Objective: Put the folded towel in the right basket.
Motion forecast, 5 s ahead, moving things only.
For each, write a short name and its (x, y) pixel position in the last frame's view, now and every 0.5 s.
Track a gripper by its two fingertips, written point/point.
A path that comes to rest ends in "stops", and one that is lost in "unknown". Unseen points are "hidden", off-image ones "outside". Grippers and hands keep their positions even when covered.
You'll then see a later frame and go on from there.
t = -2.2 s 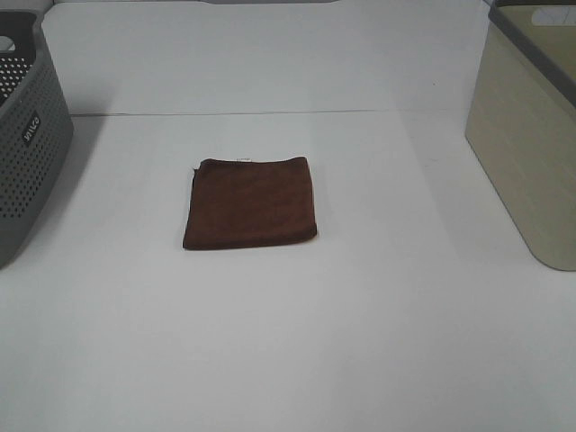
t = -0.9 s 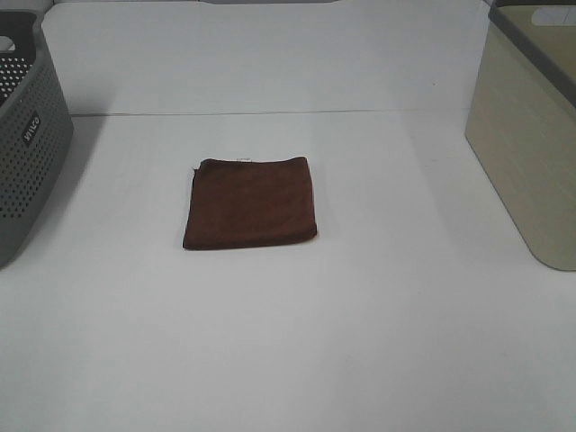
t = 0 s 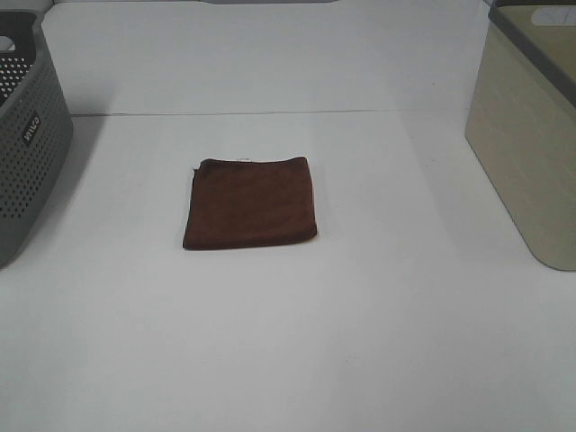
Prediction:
folded brown towel: (251, 203) (251, 203) (251, 203) (251, 203) (251, 203) (251, 203) (251, 203) (251, 203) (249, 204) (248, 202) (303, 164)
black robot gripper: outside outside outside outside outside outside (416, 67)/(471, 80) (356, 132)/(406, 147) (299, 183)/(344, 197) (255, 195)/(299, 201) (312, 145)/(341, 147)

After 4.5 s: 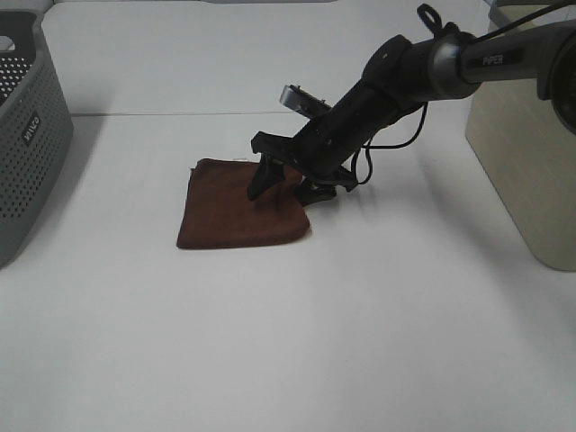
folded brown towel: (244, 204) (299, 167) (354, 129) (424, 85) (490, 65) (543, 49) hidden hidden hidden hidden hidden
black robot gripper: (251, 198)/(296, 204) (308, 148)/(338, 151) (366, 98)/(380, 98) (431, 45)/(435, 42) outside outside outside outside outside (564, 37)/(574, 45) outside

